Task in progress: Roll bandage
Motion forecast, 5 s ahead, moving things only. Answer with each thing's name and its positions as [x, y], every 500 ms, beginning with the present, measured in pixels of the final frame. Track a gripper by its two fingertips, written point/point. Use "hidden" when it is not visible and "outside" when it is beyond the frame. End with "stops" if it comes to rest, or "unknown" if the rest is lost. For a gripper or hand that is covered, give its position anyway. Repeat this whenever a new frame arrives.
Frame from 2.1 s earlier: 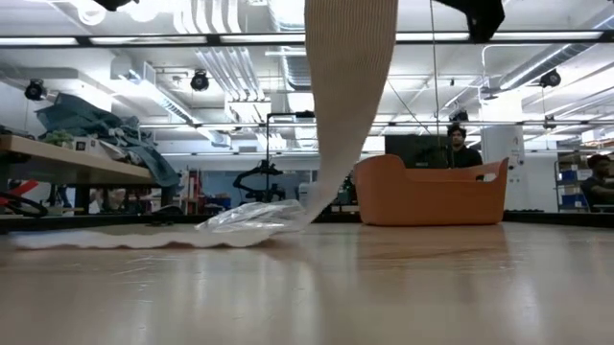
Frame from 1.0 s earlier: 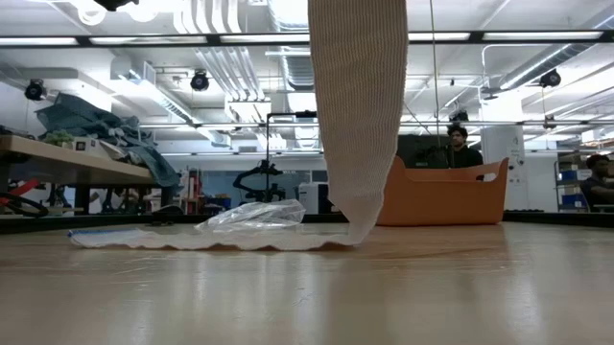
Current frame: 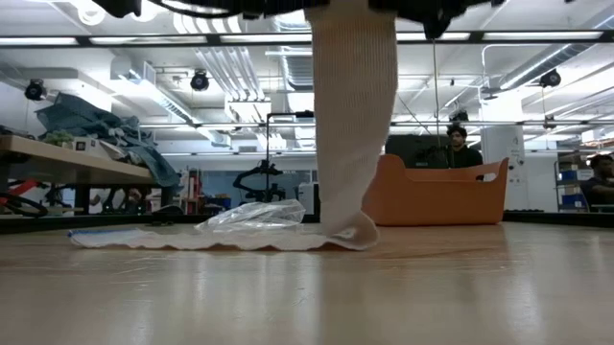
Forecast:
beige elastic bandage: [343, 135] [352, 139] [354, 132] [353, 125] [342, 123] [340, 122] [330, 126] [329, 124] [321, 123] stops
robot's left gripper: outside [323, 19]/[328, 19] outside outside outside outside outside outside outside outside outside
robot's right gripper: [372, 4]/[372, 6] [376, 39]/[376, 41] [377, 8]/[377, 10] outside outside outside outside outside outside outside outside

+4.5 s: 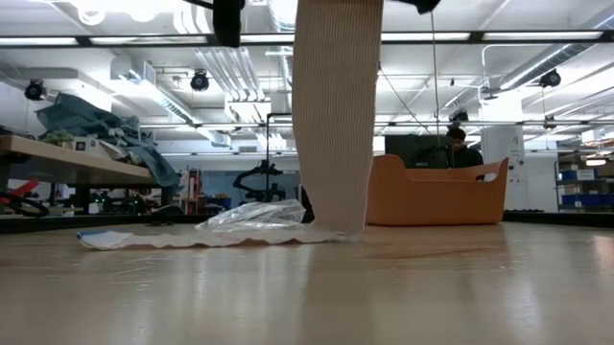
beige elastic bandage: [326, 123] [325, 121] [327, 120] [335, 122] [342, 125] [349, 139] [348, 137] [345, 132] [342, 128] [340, 125] [341, 118]
robot's left gripper: outside outside outside outside outside outside outside [313, 25]/[314, 3] [337, 19]/[337, 4] [334, 2]/[335, 3] outside
robot's right gripper: outside outside outside outside outside [392, 47]/[393, 45] [381, 17]/[382, 14] [379, 15]/[380, 12] [379, 15]/[380, 12] [385, 2]/[389, 5] outside/[413, 4]

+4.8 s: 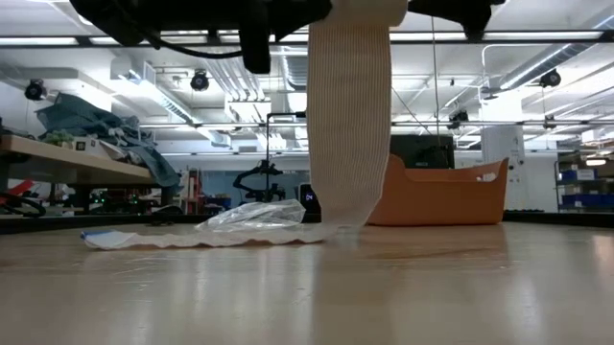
beige elastic bandage: [342, 119] [339, 118] [337, 117] [335, 116] [354, 116] [373, 117] [386, 117] [371, 117] [356, 118] [347, 118] [347, 118]
robot's left gripper: [334, 1]/[334, 4] outside outside outside outside [312, 2]/[318, 3] outside outside outside outside outside
robot's right gripper: outside/[408, 6] outside/[407, 12] outside/[381, 4] outside outside outside outside outside outside outside outside

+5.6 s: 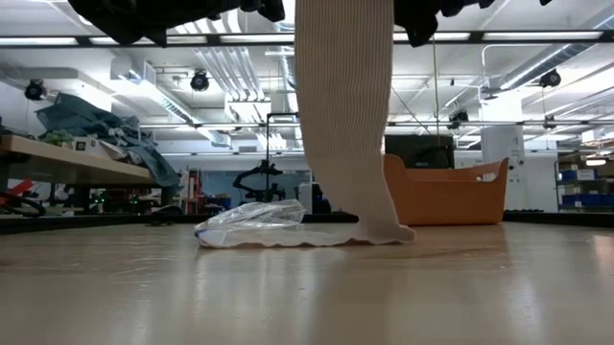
beige elastic bandage: [343, 118] [340, 118] [339, 118] [337, 118] [338, 117] [346, 116] [346, 115] [357, 112] [366, 113] stops
robot's left gripper: outside outside outside outside outside outside outside outside outside outside [335, 5]/outside
robot's right gripper: outside/[368, 12] outside/[379, 12] outside outside outside outside outside outside outside outside outside

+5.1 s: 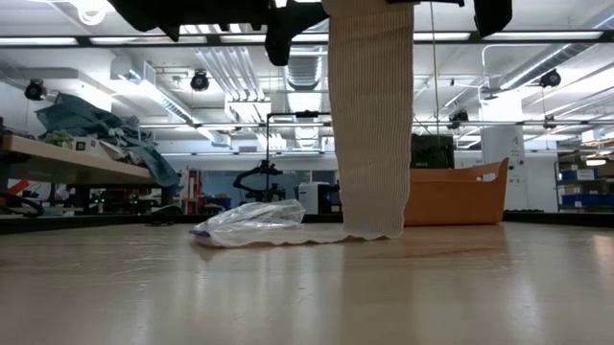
beige elastic bandage: [366, 117] [359, 115] [351, 114] [348, 115] [339, 116] [322, 117] [314, 117] [317, 115] [320, 112] [334, 111] [347, 111]
robot's left gripper: [339, 7]/outside outside outside outside outside outside outside outside outside outside/[304, 1] outside
robot's right gripper: outside outside outside outside [385, 0]/[396, 13] [398, 18]/[409, 34] outside/[378, 4] outside outside outside [373, 0]/outside

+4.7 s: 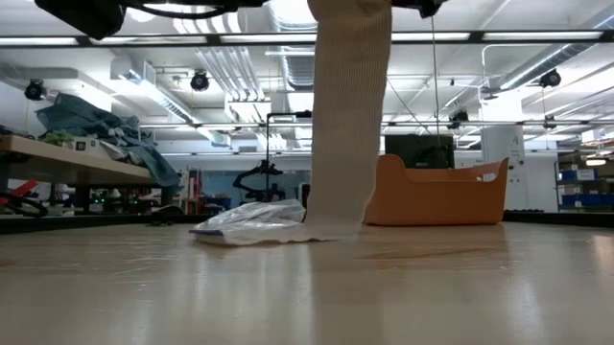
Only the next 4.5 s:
beige elastic bandage: [344, 111] [348, 111] [357, 106] [361, 106] [364, 105] [360, 104] [342, 103] [317, 107] [311, 106] [306, 104]
robot's right gripper: outside outside outside outside outside outside outside/[408, 1] outside outside outside

